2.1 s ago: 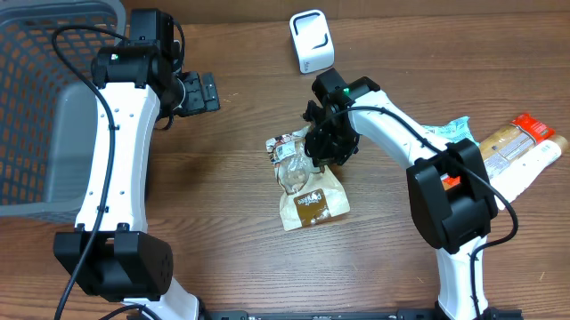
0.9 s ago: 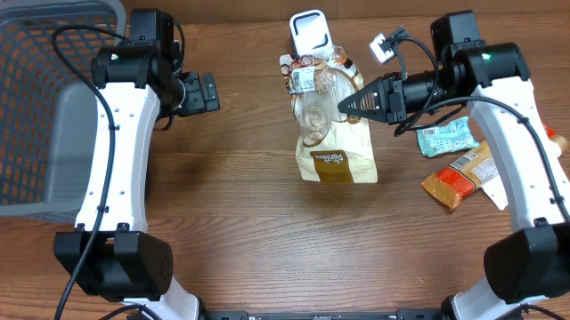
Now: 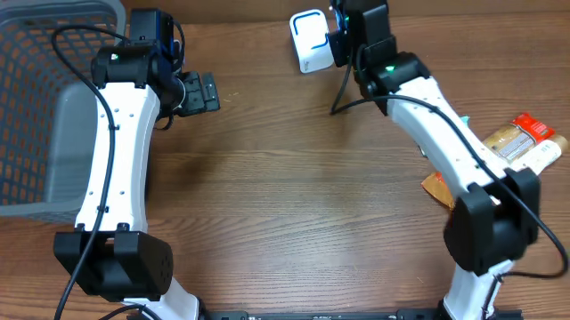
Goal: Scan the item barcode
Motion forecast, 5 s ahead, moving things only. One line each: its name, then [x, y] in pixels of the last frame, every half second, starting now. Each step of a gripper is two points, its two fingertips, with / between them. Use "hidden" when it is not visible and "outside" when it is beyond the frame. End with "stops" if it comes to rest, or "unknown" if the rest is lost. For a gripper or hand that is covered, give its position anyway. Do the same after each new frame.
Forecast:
beige and brown snack pouch: hidden hidden hidden [335, 44] [333, 44] hidden hidden [455, 156] [448, 170] [443, 174] [442, 174]
right gripper: [344, 7]/[348, 7] [324, 16]/[329, 15] [324, 21]/[329, 20] [324, 27]/[329, 26] [323, 29]/[327, 28] [345, 16]/[349, 15] [397, 58]/[400, 55] [457, 114]/[457, 109] [487, 103]/[478, 92] [499, 139]/[487, 99] [493, 129]/[511, 104]

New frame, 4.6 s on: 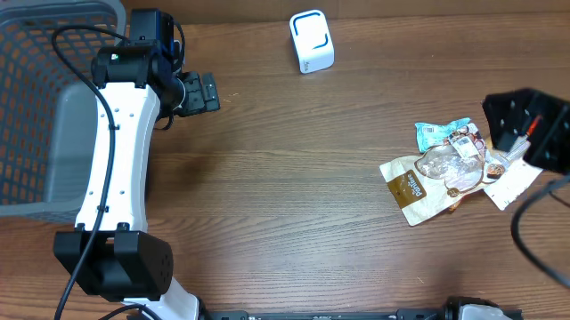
left gripper: [144, 78]/[208, 74] [144, 78]/[208, 74] [144, 78]/[208, 74] [144, 78]/[208, 74] [144, 78]/[208, 74] [143, 74]/[207, 69] [142, 69]/[206, 64] [142, 72]/[206, 69] [163, 144]/[220, 146] [170, 176]/[225, 179] [169, 184]/[225, 188]
right gripper: [501, 149]/[488, 102] [491, 124]/[517, 105] [481, 98]/[545, 108] [439, 161]/[488, 161] [427, 176]/[473, 176] stops

